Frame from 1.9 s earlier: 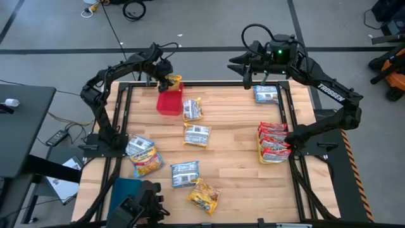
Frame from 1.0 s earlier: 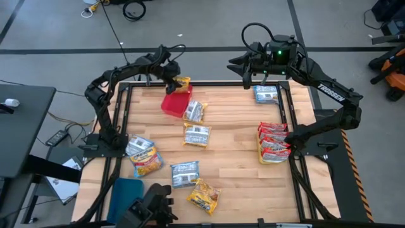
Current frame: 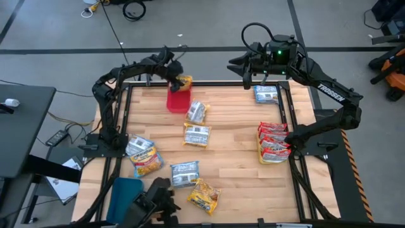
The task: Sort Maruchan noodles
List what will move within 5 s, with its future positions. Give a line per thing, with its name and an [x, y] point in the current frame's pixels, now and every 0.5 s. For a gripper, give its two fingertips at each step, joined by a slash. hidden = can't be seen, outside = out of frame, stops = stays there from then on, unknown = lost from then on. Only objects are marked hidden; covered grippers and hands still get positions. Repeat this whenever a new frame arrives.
yellow noodle packet: [182, 84] [174, 83] stops
robot's left gripper: [183, 81]/[184, 85] [176, 79]/[178, 82] [179, 78]/[180, 82] [178, 74]/[179, 81] [176, 71]/[178, 79] [195, 96]/[197, 104] [209, 117]/[215, 128] [207, 111]/[214, 121] [202, 113]/[209, 122] [200, 112]/[206, 120] [200, 105]/[207, 113]
robot's right gripper: [227, 67]/[228, 62] [228, 69]/[229, 64] [228, 68]/[230, 63] [228, 69]/[230, 64] [230, 71]/[232, 66] [225, 88]/[227, 83] [224, 117]/[225, 111] [223, 116]/[224, 111] [228, 132]/[230, 127] [248, 133]/[250, 128] [253, 124]/[257, 119]

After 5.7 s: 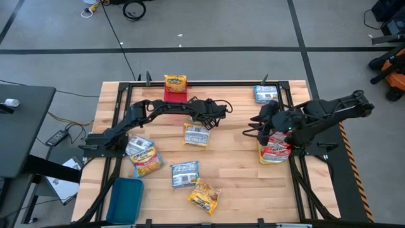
yellow noodle packet: [199, 113] [203, 122] [195, 116] [185, 107] [180, 103] stops
yellow noodle packet: [197, 136] [196, 141] [196, 143] stops
robot's left gripper: [199, 110]/[205, 118] [206, 118]/[206, 118] [215, 115]/[215, 115] [197, 104]/[197, 104] [176, 97]/[176, 97] [180, 98]/[180, 98] [177, 102]/[177, 102] [177, 100]/[177, 103] [182, 91]/[182, 97] [193, 120]/[193, 127] [189, 148]/[188, 156]
robot's right gripper: [248, 125]/[250, 120] [262, 116]/[264, 111] [267, 115]/[268, 109] [265, 122]/[266, 117] [262, 129]/[263, 124] [247, 124]/[248, 118] [236, 126]/[238, 120] [235, 114]/[237, 109] [236, 105]/[238, 99] [240, 103]/[242, 98] [260, 111]/[261, 105]

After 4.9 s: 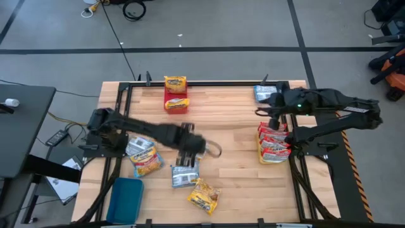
red plastic bin: [176, 98] [176, 98] [176, 98] [176, 98] [176, 98] [176, 98] [176, 98] [176, 98] [176, 98] [181, 99] [192, 101]
yellow noodle packet: [175, 85] [175, 85] [175, 85] [175, 85] [175, 85] [175, 85] [175, 85] [175, 85] [176, 85] [181, 86] [192, 88]
yellow noodle packet: [177, 104] [177, 104] [177, 104] [177, 104] [177, 104] [177, 104] [177, 104] [177, 104] [178, 104] [183, 105] [193, 108]
yellow noodle packet: [196, 144] [196, 144] [196, 144] [195, 143] [198, 137] [194, 115] [178, 97] [168, 90] [174, 90] [182, 95] [193, 98]
robot's left gripper: [192, 142]/[191, 150] [189, 151]/[188, 158] [189, 147]/[187, 157] [192, 144]/[189, 154] [191, 142]/[191, 142] [194, 118]/[194, 118] [168, 85]/[168, 85] [165, 90]/[165, 90] [171, 90]/[171, 91] [185, 95]/[185, 95] [191, 94]/[191, 95]
robot's right gripper: [257, 108]/[258, 102] [263, 113]/[264, 107] [260, 114]/[262, 108] [259, 114]/[261, 109] [259, 114]/[261, 109] [259, 114]/[260, 109] [256, 112]/[257, 107] [244, 104]/[246, 99] [233, 104]/[235, 99] [235, 105]/[237, 100] [237, 107]/[238, 102]

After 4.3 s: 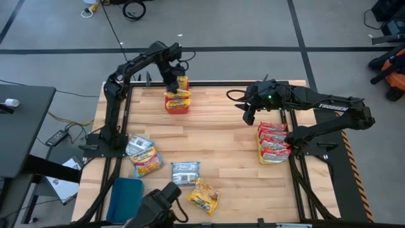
red plastic bin: [177, 98] [187, 100] [197, 102] [192, 103] [201, 104] stops
yellow noodle packet: [177, 85] [188, 87] [196, 88] [192, 89] [199, 91] [199, 91] [199, 91] [200, 91] [201, 91] stops
yellow noodle packet: [178, 104] [189, 107] [199, 109] [193, 110] [204, 112] [202, 112] [201, 112] [201, 112] [200, 113] stops
yellow noodle packet: [178, 94] [189, 97] [197, 99] [189, 99] [200, 105] [199, 105] [199, 106] [199, 102] [198, 101] [199, 103] [200, 106]
robot's left gripper: [177, 94]/[177, 94] [189, 94]/[189, 94] [191, 99]/[191, 100] [182, 99]/[182, 99] [194, 106]/[194, 106] [195, 105]/[195, 107] [195, 104]/[196, 107] [193, 102]/[194, 105] [192, 80]/[193, 83] [197, 73]/[199, 76] [196, 72]/[197, 75]
robot's right gripper: [235, 105]/[237, 101] [236, 107]/[238, 102] [237, 108]/[239, 103] [238, 109]/[240, 104] [239, 103]/[241, 99] [217, 110]/[220, 101] [203, 111]/[203, 99] [201, 103]/[202, 100] [202, 96]/[202, 96] [207, 107]/[208, 105] [204, 113]/[206, 108]

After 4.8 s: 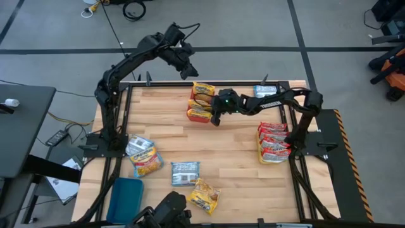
yellow noodle packet: [204, 196] [204, 196] [204, 196] [204, 196] [204, 196] [207, 196] [213, 194] [218, 194] [226, 192] [238, 187] [241, 185]
robot's left gripper: [197, 72]/[198, 76] [195, 72]/[197, 75] [188, 66]/[189, 70] [188, 83]/[188, 87] [182, 101]/[182, 106] [161, 107]/[161, 112] [147, 114]/[146, 120] [145, 111]/[144, 117] stops
robot's right gripper: [205, 111]/[207, 107] [203, 117]/[205, 111] [205, 122]/[206, 114] [206, 128]/[206, 116] [199, 174]/[196, 161] [195, 190]/[193, 178] [222, 184]/[222, 173] [222, 199]/[217, 188] [225, 189]/[221, 179] [237, 186]/[232, 176] [234, 188]/[228, 182]

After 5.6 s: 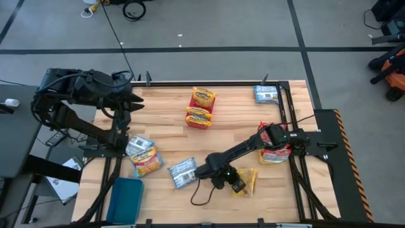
red plastic bin: [201, 111] [201, 111] [201, 111] [201, 111] [201, 112] [201, 112] [201, 112] [201, 112] [199, 104] [199, 102] [199, 100]
yellow noodle packet: [204, 98] [204, 98] [204, 98] [204, 98] [204, 98] [203, 98] [203, 98] [203, 98] [200, 91] [199, 89] [198, 87]
yellow noodle packet: [198, 120] [198, 120] [198, 120] [198, 120] [198, 121] [198, 121] [198, 121] [198, 121] [199, 113] [200, 110] [200, 107]
yellow noodle packet: [199, 113] [199, 113] [199, 113] [199, 114] [199, 114] [199, 114] [199, 114] [199, 114] [199, 106] [200, 103] [200, 101]
yellow noodle packet: [244, 182] [208, 142] [204, 125] [201, 108] [201, 107] [201, 107] [201, 107] [201, 107] [199, 99] [199, 97] [199, 94]
robot's left gripper: [144, 101]/[145, 107] [144, 96]/[146, 102] [150, 94]/[151, 100] [146, 86]/[147, 92] [152, 92]/[152, 98] [151, 92]/[151, 98] [151, 92]/[151, 98] [157, 92]/[157, 98] [157, 108]/[156, 113] [150, 123]/[148, 129] [156, 156]/[155, 163]
robot's right gripper: [238, 182]/[237, 182] [213, 141]/[213, 141] [200, 87]/[201, 87] [203, 99]/[203, 99] [201, 101]/[201, 101] [202, 111]/[202, 109] [189, 122]/[191, 114] [198, 146]/[199, 139] [202, 127]/[203, 120] [202, 120]/[203, 113] [202, 159]/[201, 151]

